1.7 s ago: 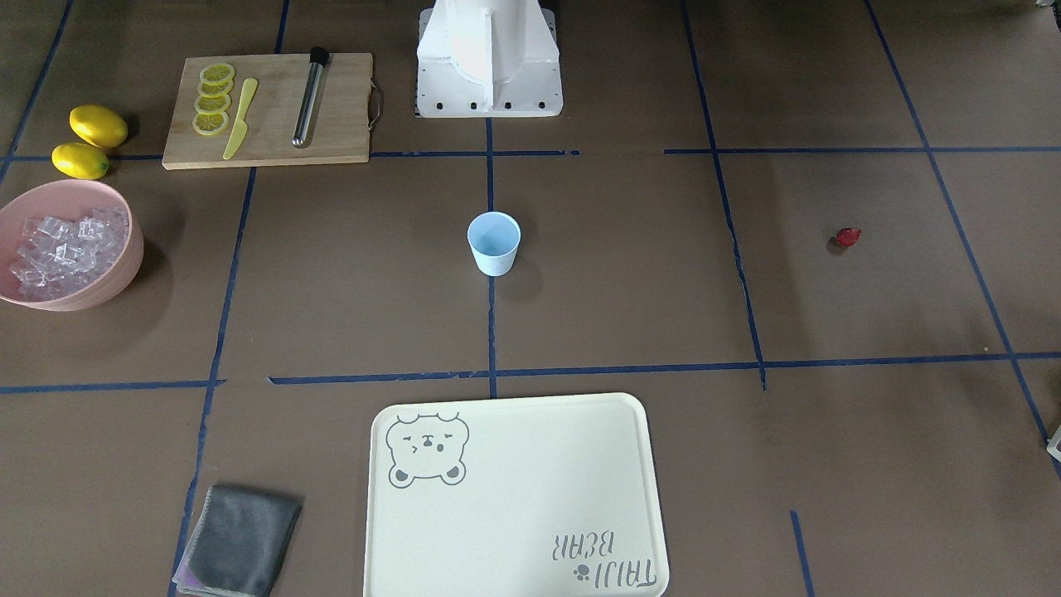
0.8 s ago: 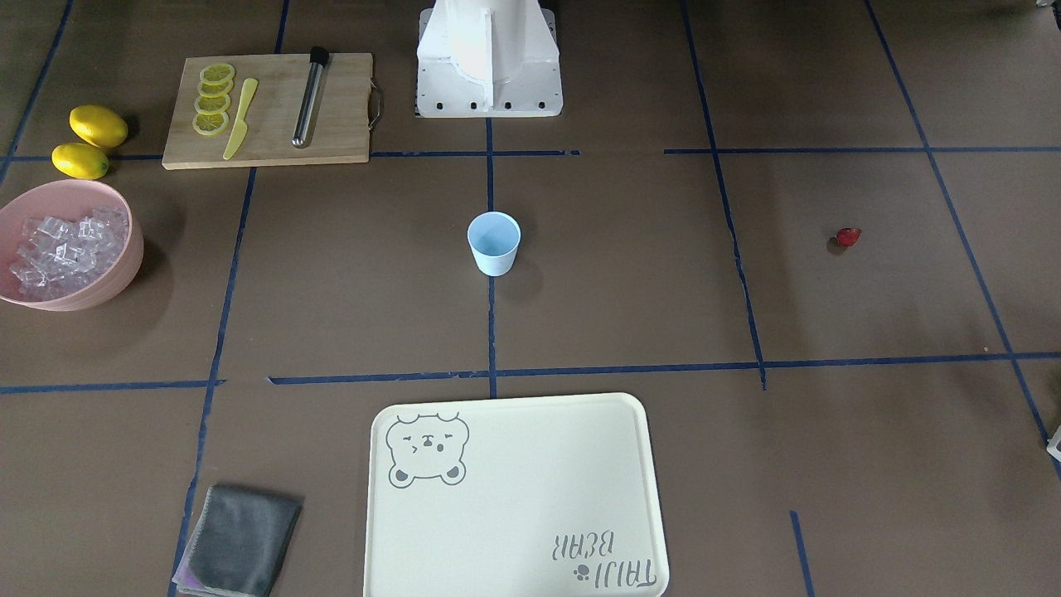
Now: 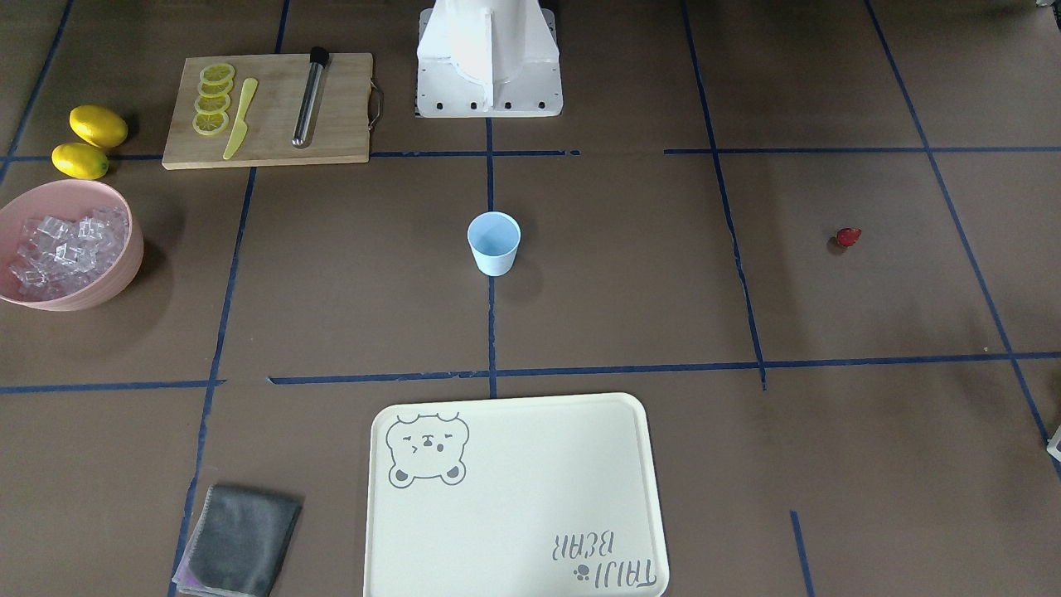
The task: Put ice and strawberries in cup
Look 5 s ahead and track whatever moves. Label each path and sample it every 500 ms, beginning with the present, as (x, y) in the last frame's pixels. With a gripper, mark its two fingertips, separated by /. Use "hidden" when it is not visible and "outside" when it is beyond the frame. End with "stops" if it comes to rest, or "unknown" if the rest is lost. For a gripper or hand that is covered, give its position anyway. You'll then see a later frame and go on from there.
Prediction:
robot's right gripper: outside outside (26, 214)/outside (58, 221)/outside (76, 223)/(13, 242) (76, 218)/(18, 235) (77, 219)/(24, 235) (78, 220)/(26, 236) (68, 225)/(39, 233) (63, 222)/(42, 228) (4, 200)/outside

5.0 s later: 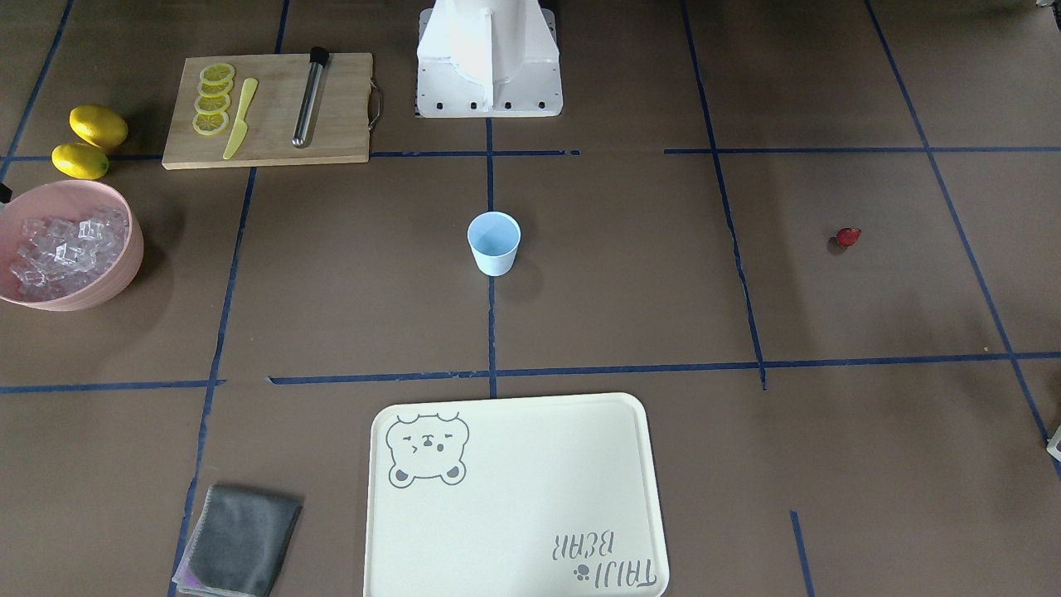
clear ice cube: hidden hidden (99, 219) (260, 189) (360, 200) (457, 212) (486, 230) (491, 249) stops
robot's right gripper: (6, 200)/outside (14, 208)/outside (118, 219)/(94, 227) (299, 187)/(274, 192) (455, 196)/(433, 199) (494, 215)/(474, 217) (503, 218)/(483, 220) (518, 217)/(474, 222) (514, 221)/(448, 229) (410, 237)/(336, 254) (219, 242)/(141, 272)

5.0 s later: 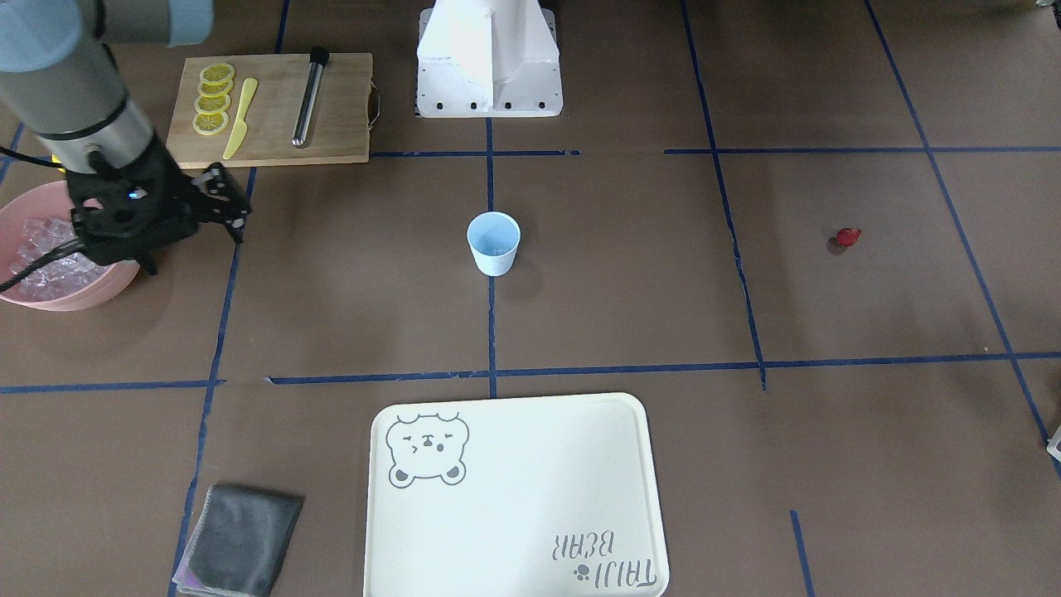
clear ice cube: (65, 254) (65, 254) (65, 254) (65, 254) (65, 254) (65, 254) (65, 254) (63, 254) (86, 244) (116, 232) (170, 222)
robot's right gripper: (225, 242)/(147, 272) (37, 221)/outside (21, 219)/outside (73, 236)/outside (90, 248)/(23, 266) (100, 248)/(40, 265) (96, 246)/(40, 261) (82, 250)/(58, 257) (79, 247)/(63, 252) (70, 231)/(51, 235) (222, 210)/(203, 213)

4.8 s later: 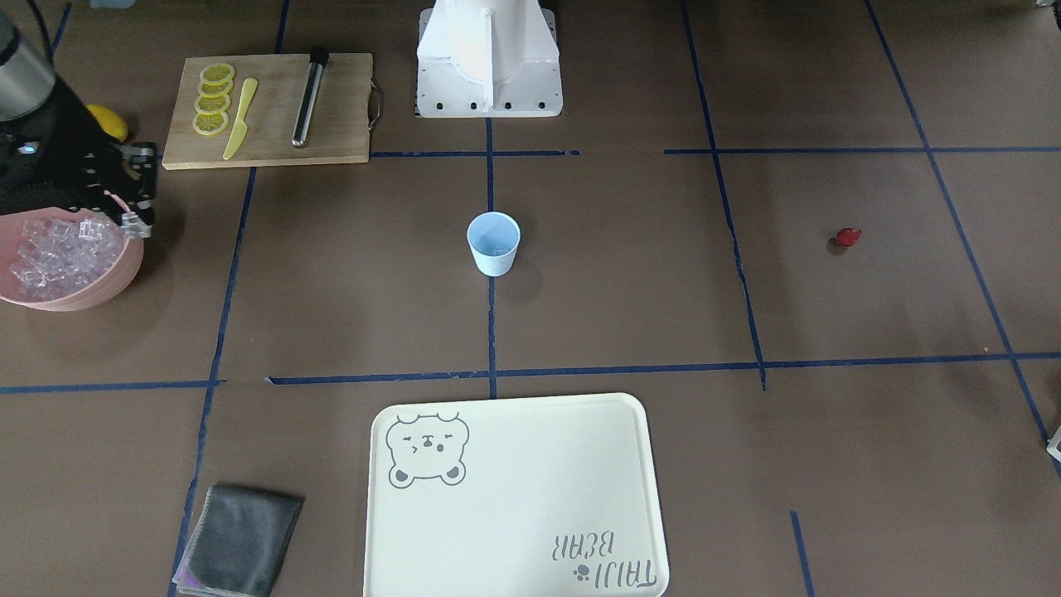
clear ice cube: (136, 224) (247, 216) (359, 209) (471, 201) (487, 221) (490, 235) (491, 248) stops
robot's right gripper: (153, 221)/(134, 225) (357, 192)/(339, 194) (462, 180)/(445, 182) (497, 217)/(482, 218) (500, 223)/(485, 224) (516, 219)/(470, 223) (508, 221)/(444, 229) (381, 239)/(311, 256) (175, 225)/(98, 252) (69, 210)/outside (95, 224)/(24, 237)

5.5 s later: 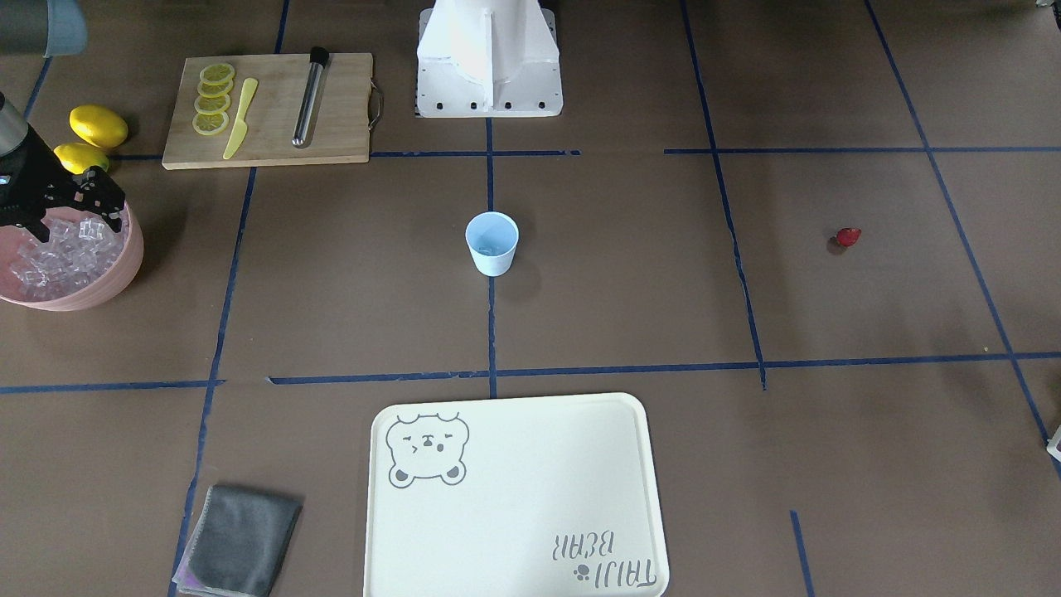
clear ice cube: (90, 229) (90, 229) (90, 229) (90, 229) (90, 229) (86, 226) (74, 216) (110, 212) (230, 199) (359, 187) (414, 194)
robot's right gripper: (119, 229)/(52, 238) (115, 223)/(52, 233) (115, 224)/(57, 232) (121, 223)/(68, 232) (107, 228)/(88, 231) (103, 223)/(87, 226) (85, 214)/(68, 217) (124, 209)/(108, 213) (246, 203)/(229, 210) (375, 183)/(360, 191) (454, 195)/(438, 200)

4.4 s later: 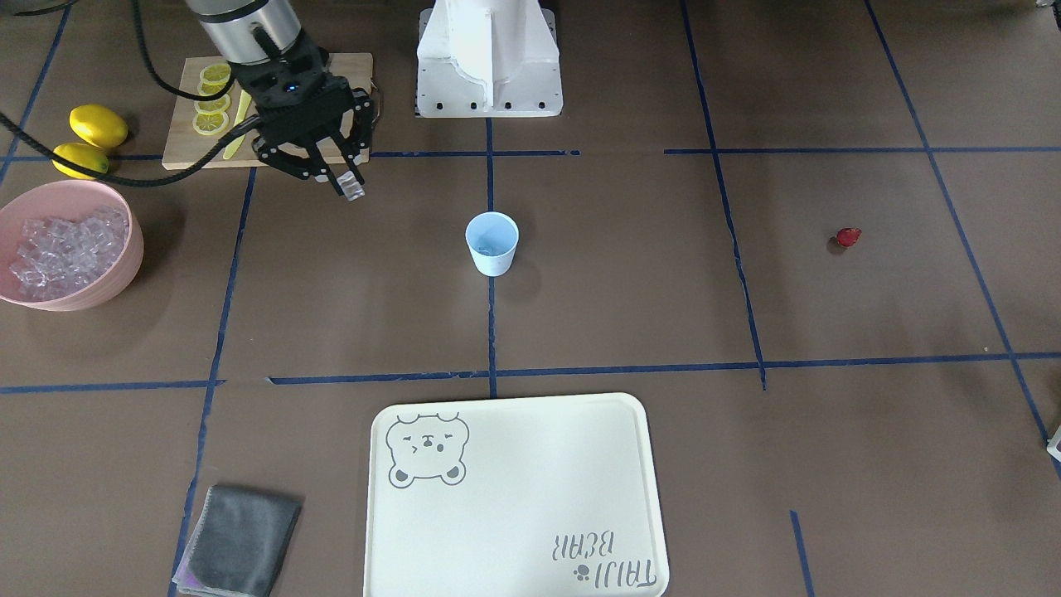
clear ice cube: (351, 186) (407, 193) (462, 200) (491, 209) (496, 220) (496, 230) (496, 239) stops
robot's right gripper: (362, 184)/(347, 192) (443, 193)/(428, 199) (501, 205)/(485, 208) (505, 219)/(491, 221) (513, 217)/(483, 222) (526, 206)/(464, 216) (491, 201)/(429, 212) (491, 201)/(428, 212) (452, 226)/(385, 239) (280, 279)/(201, 305) (19, 287)/outside

